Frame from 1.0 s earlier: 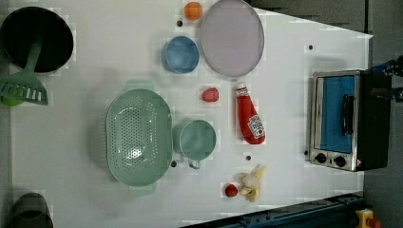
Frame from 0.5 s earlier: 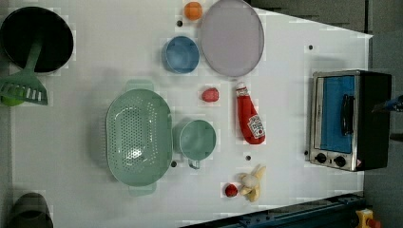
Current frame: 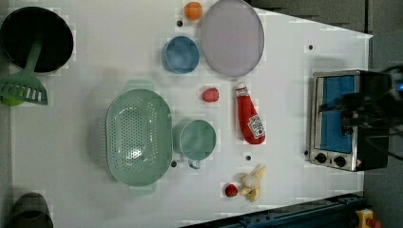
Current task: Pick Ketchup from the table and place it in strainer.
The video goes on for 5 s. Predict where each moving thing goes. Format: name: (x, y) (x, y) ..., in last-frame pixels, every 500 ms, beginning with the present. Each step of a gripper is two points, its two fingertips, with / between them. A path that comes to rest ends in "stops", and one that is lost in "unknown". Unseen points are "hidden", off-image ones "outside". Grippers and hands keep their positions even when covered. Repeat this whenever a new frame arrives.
red ketchup bottle: (249, 116) (249, 116) (249, 116) (249, 116) (249, 117) (259, 116) (304, 96) (281, 99) (213, 117) (155, 131) (137, 137)
black robot gripper: (319, 108)/(343, 122) (276, 121)/(298, 120) (260, 122)/(280, 122) (244, 129)/(262, 127) (240, 129)/(254, 128) (250, 130)/(264, 129) (290, 114)/(305, 115) (266, 118)/(281, 120) (199, 137)/(215, 138) (140, 151)/(157, 151) (139, 153)/(160, 152)

